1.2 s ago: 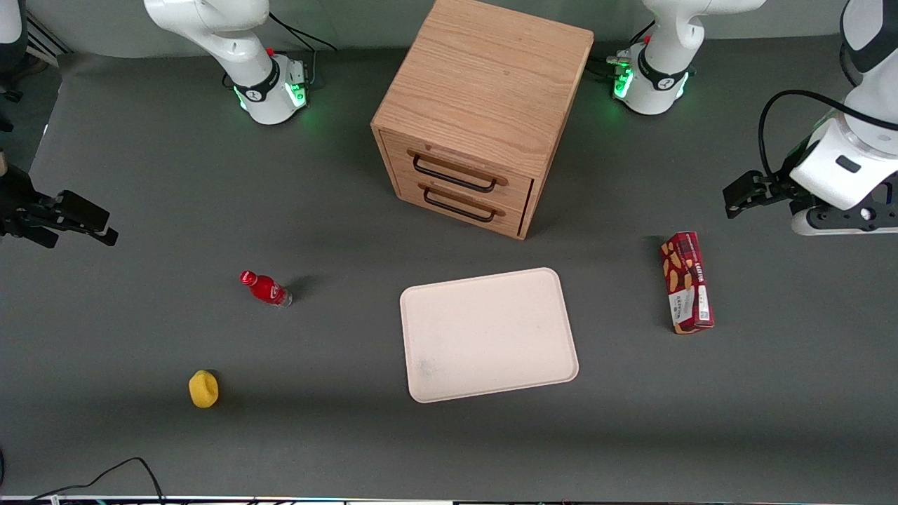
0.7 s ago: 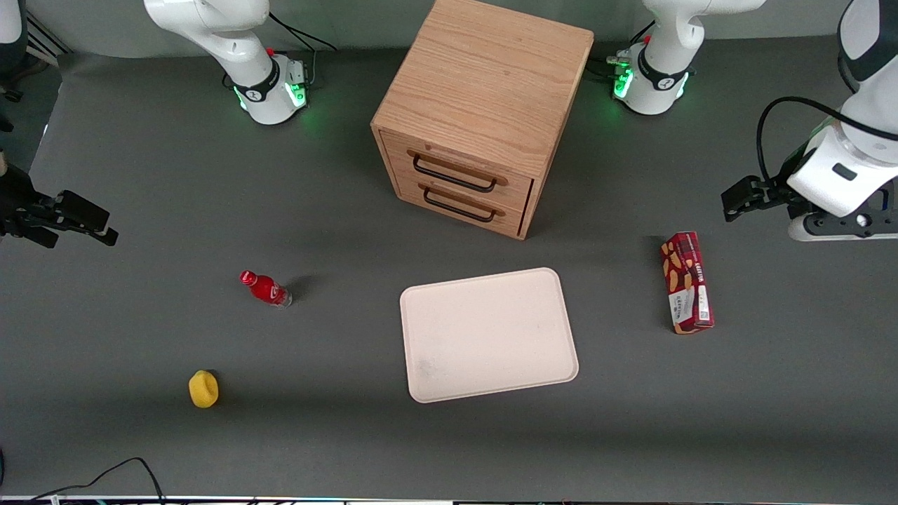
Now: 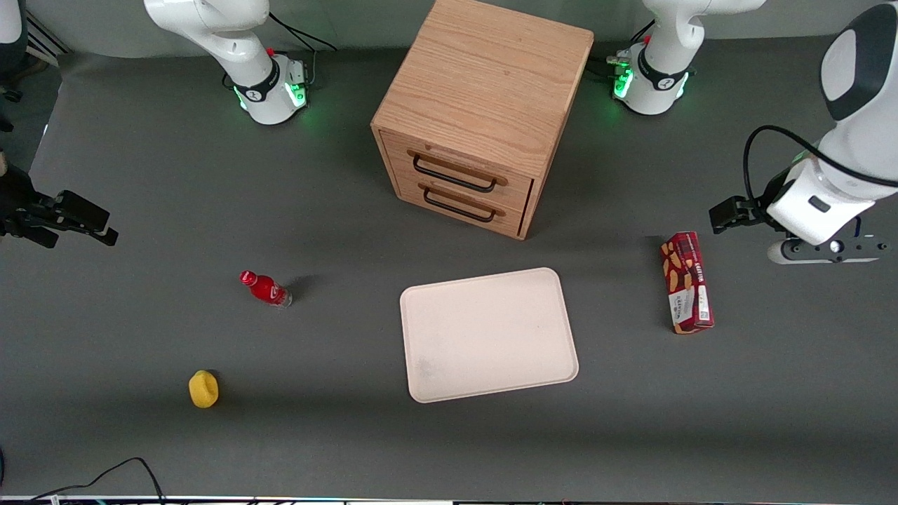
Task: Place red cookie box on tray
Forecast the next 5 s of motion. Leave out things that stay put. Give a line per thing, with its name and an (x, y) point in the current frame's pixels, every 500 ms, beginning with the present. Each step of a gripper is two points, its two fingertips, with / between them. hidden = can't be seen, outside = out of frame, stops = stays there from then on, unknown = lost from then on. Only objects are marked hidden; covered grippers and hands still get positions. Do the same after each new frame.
red cookie box: (686, 282) (686, 282) (686, 282) (686, 282) (679, 287) (647, 302) (581, 320) (549, 320) stops
gripper: (716, 229)/(772, 227) (692, 257)/(743, 255) (688, 299)/(730, 297) (684, 293)/(714, 292) (690, 285)/(696, 285) (656, 314)/(659, 314) (579, 323)/(581, 322) (552, 326)/(555, 326) (548, 330)/(565, 327) (606, 318)/(652, 305) (717, 275)/(771, 268)

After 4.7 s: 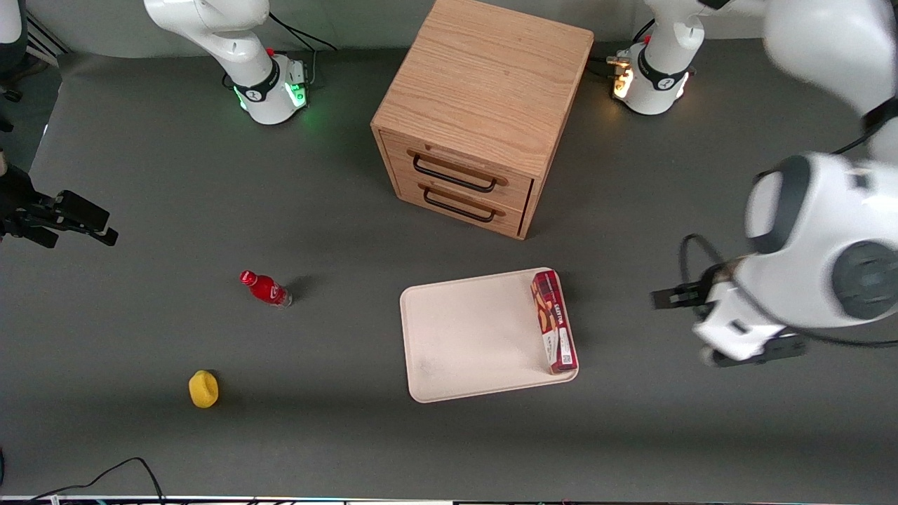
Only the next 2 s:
gripper: (665, 296)/(716, 288) (741, 260)/(797, 255) (778, 208)/(839, 203) (752, 221)/(808, 217) (753, 231)/(808, 227)

